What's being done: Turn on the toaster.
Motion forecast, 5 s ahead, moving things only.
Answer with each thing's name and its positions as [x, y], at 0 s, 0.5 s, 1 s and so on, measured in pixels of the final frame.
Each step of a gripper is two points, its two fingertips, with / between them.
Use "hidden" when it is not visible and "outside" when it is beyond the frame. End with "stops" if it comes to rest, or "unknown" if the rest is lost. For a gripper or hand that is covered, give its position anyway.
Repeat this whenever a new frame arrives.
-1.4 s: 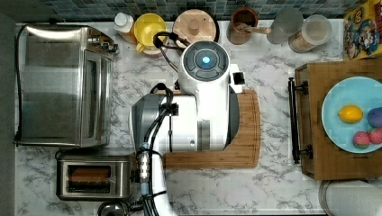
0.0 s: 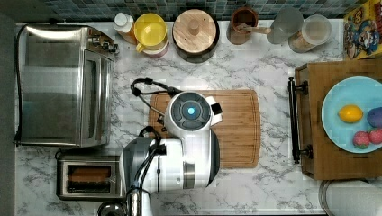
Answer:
gripper: [181, 129]/[177, 127] [170, 141]/[165, 140] [160, 155]/[155, 153] [149, 162]/[143, 162] [149, 173]/[143, 174] [144, 183]/[139, 183] [142, 179]/[137, 180] [146, 178]/[141, 178] [148, 174]/[142, 175] [148, 172]/[143, 172] [148, 171]/[144, 171]

